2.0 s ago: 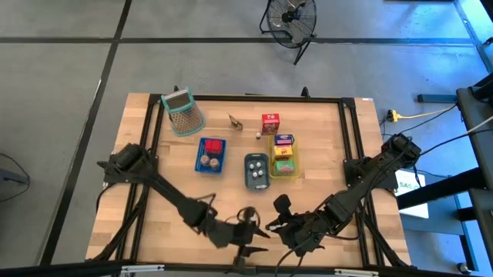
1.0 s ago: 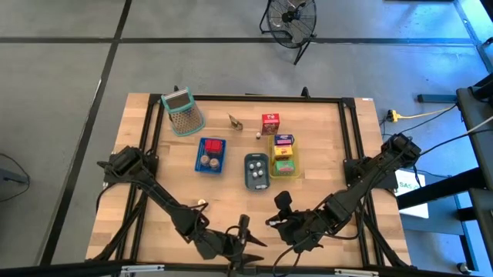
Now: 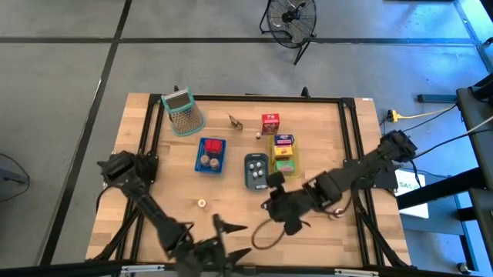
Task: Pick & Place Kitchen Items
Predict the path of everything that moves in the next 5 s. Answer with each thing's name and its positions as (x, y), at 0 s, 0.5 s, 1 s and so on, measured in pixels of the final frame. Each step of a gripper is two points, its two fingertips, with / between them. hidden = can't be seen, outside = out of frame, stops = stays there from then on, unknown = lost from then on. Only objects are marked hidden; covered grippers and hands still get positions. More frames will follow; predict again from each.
robot's left gripper: (249, 228)/(253, 248) (236, 224)/(242, 243) (244, 217)/(251, 237) stops
robot's right gripper: (267, 209)/(265, 204) (253, 185)/(252, 181) (251, 172)/(250, 168) (252, 170)/(251, 166) (252, 174)/(251, 170) (251, 176)/(250, 172) (251, 178)/(250, 174) stops

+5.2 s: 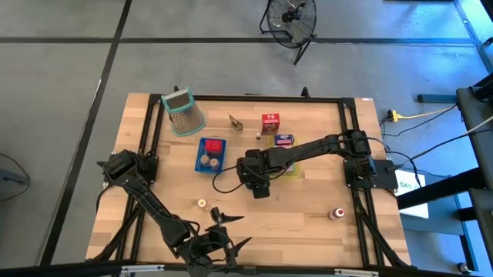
robot's left gripper: (244, 217)/(251, 237) (244, 217)/(251, 237) (244, 217)/(251, 237) (244, 218)/(251, 237) (242, 219)/(249, 238) (238, 222)/(244, 242) (238, 222)/(242, 242) (229, 205)/(234, 223) (227, 183)/(235, 195) (244, 176)/(241, 188) (237, 138)/(234, 155)
robot's right gripper: (251, 181)/(250, 175) (251, 179)/(250, 173) (250, 181)/(249, 174) (249, 175)/(247, 169) (257, 173)/(256, 166) (277, 190)/(277, 183) (290, 218)/(289, 211) (296, 231)/(297, 223) (293, 236)/(296, 228) (292, 242)/(295, 234) (290, 248)/(293, 240)

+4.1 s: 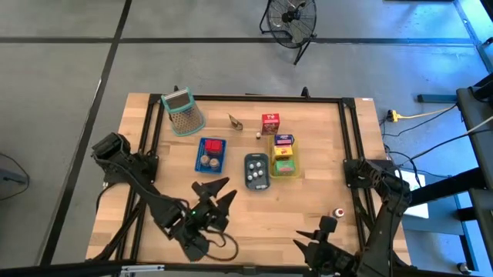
robot's left gripper: (229, 179)/(236, 190) (242, 168)/(239, 181) (235, 128)/(233, 146) (237, 121)/(234, 137) (238, 118)/(234, 132) (237, 109)/(238, 124) (240, 111)/(238, 127) stops
robot's right gripper: (294, 238)/(296, 230) (291, 245)/(294, 237) (289, 249)/(292, 241) (286, 252)/(289, 243) (285, 253)/(288, 245) (285, 254)/(288, 245) (284, 255)/(287, 246) stops

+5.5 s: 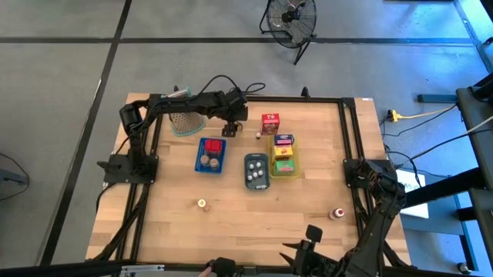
small brown packet: (236, 122) (236, 122) (237, 122) (235, 130) (218, 153) (212, 162) (212, 163) (212, 162) (212, 161) (212, 159) hidden
robot's left gripper: (239, 112)/(238, 125) (238, 114)/(238, 123) (238, 118)/(238, 119) (238, 122)/(238, 122) (215, 147)/(215, 147) (205, 162)/(205, 162) (204, 162)/(204, 162) (206, 164)/(206, 164) (207, 158)/(207, 158) (205, 163)/(205, 163) (206, 166)/(205, 166)
robot's right gripper: (280, 252)/(283, 243) (280, 251)/(282, 243) (279, 250)/(281, 241) (279, 248)/(280, 239) (279, 246)/(280, 238) (278, 246)/(279, 238) (278, 247)/(279, 239) (277, 249)/(279, 241) (275, 255)/(277, 246) (274, 258)/(275, 249) (273, 260)/(274, 251)

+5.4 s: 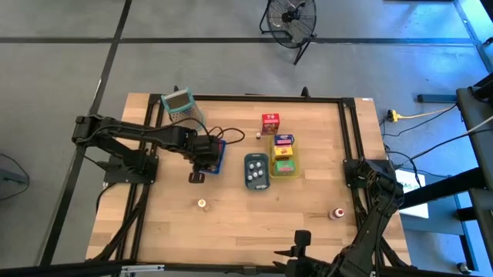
robot's left gripper: (209, 166)/(209, 167) (211, 162)/(210, 167) (208, 161)/(208, 166) (207, 171)/(206, 175) (216, 172)/(216, 177) (216, 168)/(216, 181) (219, 164)/(218, 179) (234, 142)/(232, 155) (250, 137)/(248, 149) (255, 134)/(255, 145) (259, 135)/(259, 146)
robot's right gripper: (273, 260)/(274, 251) (274, 260)/(275, 251) (276, 255)/(277, 246) (277, 248)/(277, 239) (277, 248)/(277, 239) (276, 250)/(276, 241) (276, 253)/(277, 244) (272, 258)/(273, 249) stops

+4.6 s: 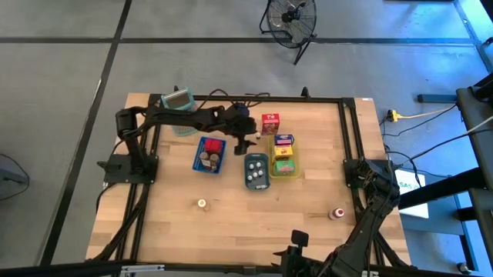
robot's left gripper: (256, 133)/(255, 145) (259, 135)/(259, 146) (258, 132)/(259, 143) (258, 129)/(259, 140) (257, 128)/(259, 138) (257, 128)/(259, 138) (257, 128)/(259, 138) (254, 129)/(256, 140) (244, 145)/(243, 159) (213, 163)/(215, 178) (202, 190)/(206, 204)
robot's right gripper: (272, 262)/(273, 253) (272, 261)/(274, 252) (272, 261)/(274, 252) (272, 261)/(274, 252) (272, 261)/(274, 252) (272, 261)/(274, 252) (272, 261)/(274, 252) (272, 260)/(274, 251) (271, 241)/(273, 233) (267, 173)/(271, 165) (263, 144)/(265, 135)

